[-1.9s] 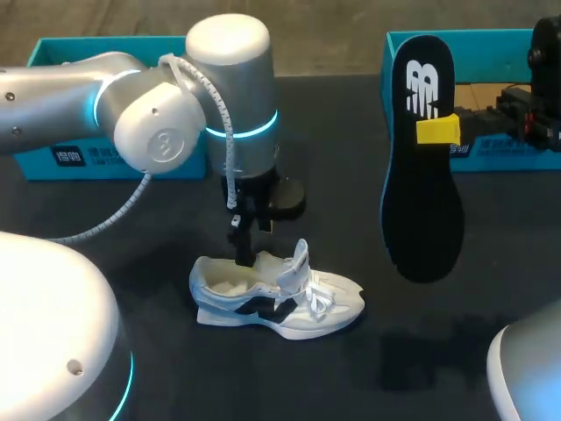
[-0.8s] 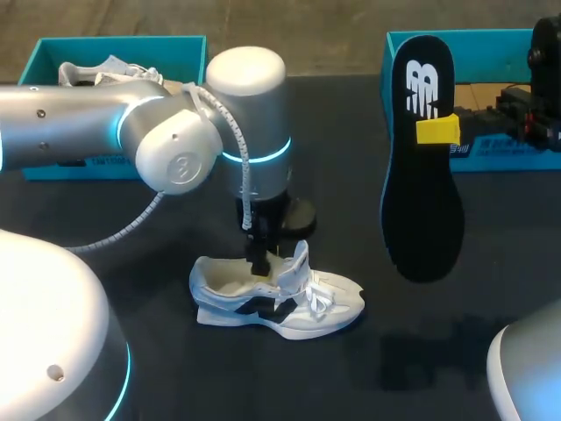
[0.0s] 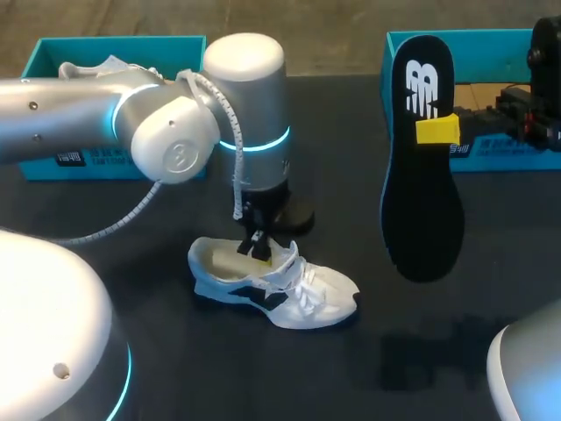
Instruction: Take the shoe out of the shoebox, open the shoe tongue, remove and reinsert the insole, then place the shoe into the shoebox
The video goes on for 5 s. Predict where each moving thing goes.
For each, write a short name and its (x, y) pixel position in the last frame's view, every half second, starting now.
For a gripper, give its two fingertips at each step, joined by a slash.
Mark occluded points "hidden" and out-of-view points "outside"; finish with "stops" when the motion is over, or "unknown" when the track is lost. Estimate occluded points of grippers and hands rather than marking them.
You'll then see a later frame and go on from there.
white sneaker: (273, 285) (257, 297) (234, 313) (227, 322) (231, 331) (242, 339) (252, 346) (256, 340) stops
robot's left gripper: (266, 263)/(265, 264) (255, 270)/(253, 271) (241, 284)/(239, 285) (242, 294)/(240, 294) (248, 302)/(246, 301) (259, 311)/(257, 311) (266, 322)/(264, 322) (294, 323)/(256, 320) (313, 277)/(262, 288) (289, 232)/(238, 253) (253, 226)/(207, 251)

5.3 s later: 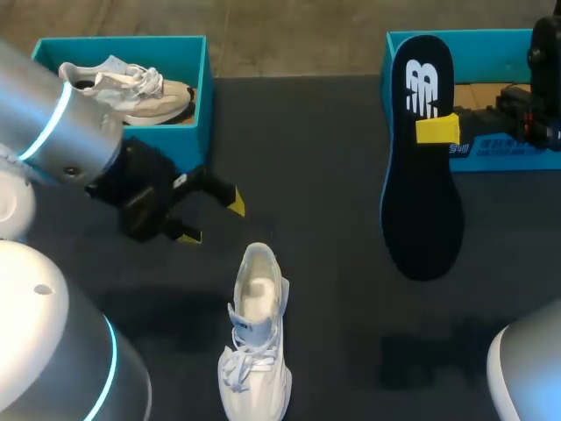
black and blue insole: (422, 163) (422, 163) (422, 163) (414, 153) (394, 126) (373, 107) (355, 116) (334, 127) (324, 131) (323, 135) (319, 142)
robot's left gripper: (240, 213)/(201, 238) (232, 202)/(211, 229) (227, 174)/(219, 203) (226, 163)/(218, 191) (226, 163)/(218, 191) (226, 163)/(218, 191) (226, 163)/(218, 191) (226, 163)/(218, 191) (235, 162)/(231, 188) (257, 148)/(257, 170) (268, 144)/(271, 166)
robot's right gripper: (416, 133)/(415, 132) (416, 133)/(415, 132) (416, 133)/(415, 132) (415, 132)/(415, 132) (386, 94)/(386, 94) (364, 61)/(364, 61) (354, 66)/(354, 67) (319, 92)/(319, 93) (313, 90)/(313, 91) (314, 93)/(314, 94) (309, 107)/(309, 108)

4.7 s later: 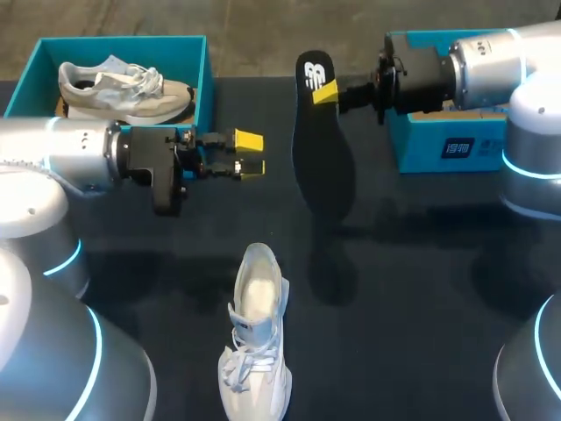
black and blue insole: (322, 139) (317, 144) (315, 146) (315, 146) (312, 146) (307, 147) (302, 147) (287, 153) (267, 156) (250, 158) (238, 158)
robot's left gripper: (261, 145)/(263, 167) (279, 142)/(281, 165) (304, 139)/(304, 153) (313, 138)/(313, 151) (315, 142)/(315, 145) (317, 141)/(317, 143) (304, 142)/(304, 144) (285, 149)/(285, 151) (270, 150)/(270, 152) (245, 153)/(245, 155) (236, 153)/(236, 155)
robot's right gripper: (313, 100)/(313, 101) (307, 106)/(307, 107) (307, 106)/(307, 107) (307, 106)/(307, 107) (307, 106)/(307, 107) (307, 99)/(308, 108) (308, 95)/(312, 131) (311, 104)/(316, 141) (313, 110)/(320, 146) (313, 120)/(320, 155) (314, 121)/(320, 156)

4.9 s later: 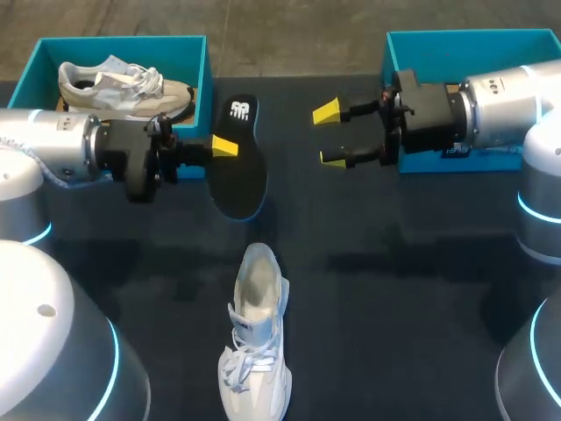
black and blue insole: (238, 160) (234, 151) (235, 145) (226, 133) (216, 125) (219, 131) (223, 137) (226, 146) (227, 152) (233, 150) (247, 149)
robot's left gripper: (236, 152)/(236, 155) (232, 142)/(232, 145) (230, 136)/(230, 140) (225, 133)/(224, 136) (213, 119)/(212, 121) (216, 115)/(214, 116) (222, 114)/(219, 114) (223, 130)/(221, 128) (224, 135)/(222, 133) (224, 132)/(223, 129) (243, 128)/(243, 126)

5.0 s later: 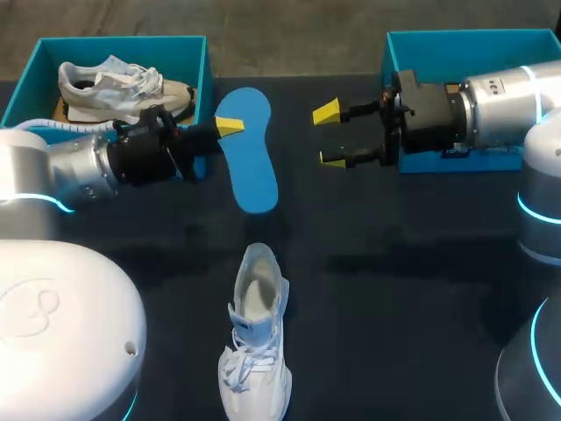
robot's right gripper: (314, 121)/(320, 156) (313, 99)/(329, 131) (278, 62)/(315, 89) (234, 56)/(289, 68) (206, 76)/(269, 68) (200, 78)/(263, 61) (215, 70)/(280, 62) (265, 75)/(326, 81) (286, 81)/(337, 103) (291, 75)/(323, 112) (295, 78)/(308, 122)

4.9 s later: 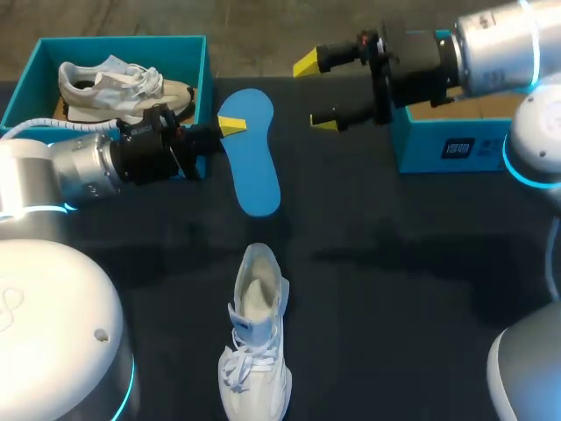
black and blue insole: (250, 151) (239, 140) (227, 122) (218, 102) (217, 98) (216, 94) (218, 96) (222, 104) (234, 110) (246, 116) (251, 118)
robot's left gripper: (246, 128)/(245, 125) (238, 121)/(238, 119) (221, 110)/(220, 109) (218, 97)/(218, 97) (217, 90)/(217, 92) (217, 93)/(217, 96) (217, 97)/(218, 100) (219, 101)/(219, 103) (234, 106)/(234, 108) (247, 114)/(247, 116) (250, 115)/(250, 117)
robot's right gripper: (294, 75)/(310, 118) (298, 84)/(300, 128) (299, 86)/(300, 130) (299, 85)/(300, 129) (299, 85)/(299, 129) (299, 85)/(300, 129) (298, 85)/(299, 129) (298, 85)/(299, 129) (298, 85)/(299, 129) (299, 85)/(299, 129) (296, 90)/(297, 133)

